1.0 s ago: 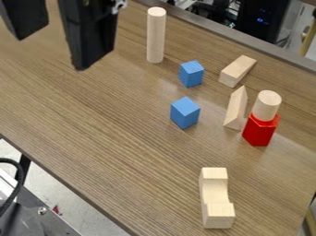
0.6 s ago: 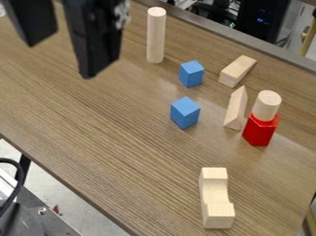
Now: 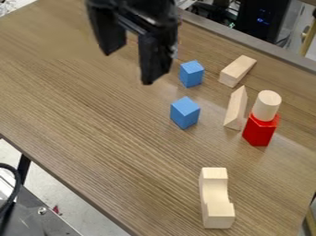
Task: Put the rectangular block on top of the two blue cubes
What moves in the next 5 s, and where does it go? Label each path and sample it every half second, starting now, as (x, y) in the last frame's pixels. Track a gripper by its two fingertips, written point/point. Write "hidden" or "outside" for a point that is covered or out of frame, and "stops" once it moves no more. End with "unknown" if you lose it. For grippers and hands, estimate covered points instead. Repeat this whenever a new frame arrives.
black robot gripper: (115, 51)/(153, 80) (148, 67)/(178, 96) (168, 84)/(192, 111) (184, 86)/(205, 111) (199, 77)/(222, 99) (216, 64)/(239, 84) (222, 57)/(247, 76) (214, 57)/(240, 76) (214, 61)/(235, 75) (213, 64)/(236, 79) (213, 65)/(238, 82)

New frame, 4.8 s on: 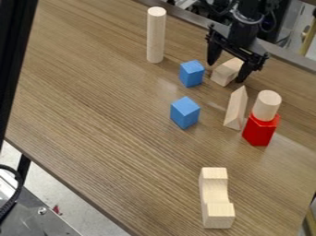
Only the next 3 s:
rectangular wooden block: (231, 70) (230, 70) (225, 73) (214, 52) (201, 51) (195, 69) (190, 87)
black robot gripper: (211, 65)/(238, 82) (214, 67)/(236, 81) (210, 71)/(228, 83) (199, 52)/(222, 63) (186, 54)/(213, 62) (181, 72)/(209, 79) (177, 90)/(204, 97)

